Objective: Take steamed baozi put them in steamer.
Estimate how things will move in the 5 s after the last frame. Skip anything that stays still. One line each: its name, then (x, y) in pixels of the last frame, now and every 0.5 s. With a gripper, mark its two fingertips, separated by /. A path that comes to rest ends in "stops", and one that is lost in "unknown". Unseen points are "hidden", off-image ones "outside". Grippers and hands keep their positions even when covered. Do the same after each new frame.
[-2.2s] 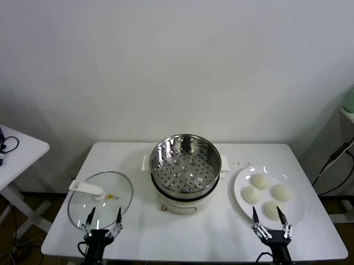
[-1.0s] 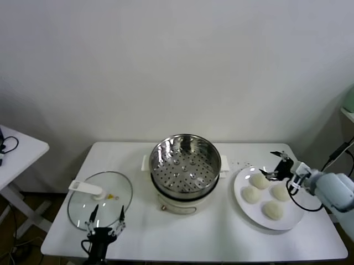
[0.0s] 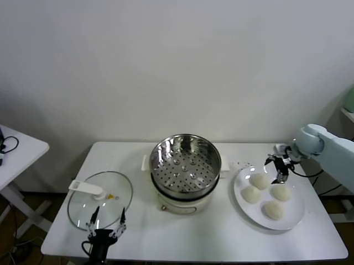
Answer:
white baozi: (260, 181) (260, 181) (260, 180) (260, 177) (253, 162) (226, 139) (198, 139) (190, 146) (182, 152) (185, 155) (184, 155)
robot's right gripper: (265, 168)/(271, 186) (261, 171)/(268, 189) (258, 173)/(263, 189) (258, 171)/(263, 185) (249, 150)/(257, 165) (209, 129)/(221, 142) (182, 136)/(197, 144) (176, 146)/(190, 151) (175, 149)/(189, 153) (175, 151)/(192, 155) (181, 141)/(201, 146)

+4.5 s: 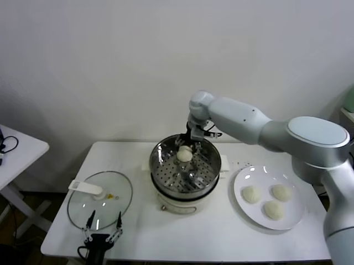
white baozi: (251, 194) (251, 194) (251, 194) (251, 194) (251, 194) (251, 194) (245, 182) (235, 163) (225, 143) (190, 147) (176, 156)
robot's left gripper: (94, 212)/(118, 212) (92, 211)/(117, 212) (94, 211)/(119, 212) (94, 213)/(119, 214) (93, 216)/(118, 217) (94, 217)/(119, 218) (93, 216)/(118, 217) (91, 217)/(116, 219) (93, 217)/(118, 219) stops
robot's right gripper: (175, 151)/(192, 155) (181, 141)/(201, 146) (230, 136)/(247, 150) (249, 166)/(259, 185) (250, 181)/(257, 200) (249, 184)/(255, 203) (249, 186)/(253, 200) (246, 162)/(253, 176) (217, 136)/(224, 151) (183, 142)/(189, 157) (169, 153)/(175, 167)

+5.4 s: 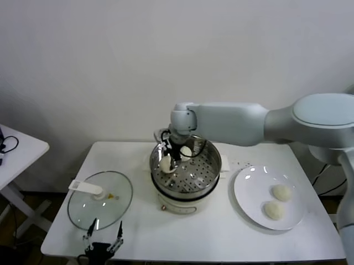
white baozi: (274, 210) (274, 210) (274, 210) (274, 210) (274, 210) (275, 209) (272, 199) (257, 171) (231, 152) (211, 164) (192, 175)
robot's right gripper: (165, 158)/(170, 172) (165, 154)/(172, 173) (215, 150)/(225, 169) (259, 180)/(271, 201) (270, 195)/(280, 216) (272, 200)/(281, 221) (271, 198)/(278, 215) (254, 155)/(264, 171) (214, 143)/(231, 158) (184, 163)/(203, 171) (175, 178)/(193, 183)

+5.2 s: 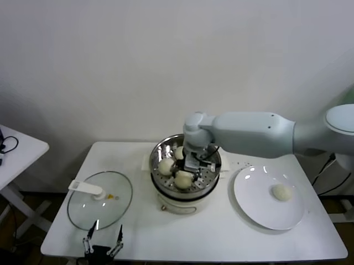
white baozi: (282, 193) (282, 193) (282, 193) (282, 193) (282, 193) (280, 193) (280, 192) (272, 184) (251, 164) (229, 149) (206, 154)
robot's left gripper: (95, 222)/(120, 225) (95, 222)/(120, 226) (96, 222)/(121, 226) (96, 224)/(120, 228) (96, 228)/(120, 231) stops
robot's right gripper: (173, 180)/(193, 185) (175, 171)/(197, 177) (215, 151)/(234, 164) (258, 161)/(271, 179) (275, 177)/(285, 195) (280, 183)/(289, 202) (278, 184)/(286, 202) (278, 183)/(284, 197) (259, 157)/(266, 171) (227, 142)/(234, 157) (203, 147)/(209, 163)

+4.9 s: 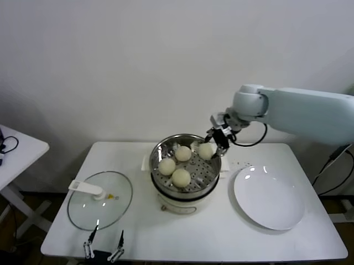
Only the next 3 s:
white baozi: (207, 151) (202, 161) (200, 164) stops
robot's right gripper: (206, 145)/(212, 161) (201, 157)/(207, 172) (197, 155)/(204, 173) (199, 139)/(203, 159) (208, 127)/(200, 146) (222, 135)/(206, 150) (245, 171)/(224, 178)

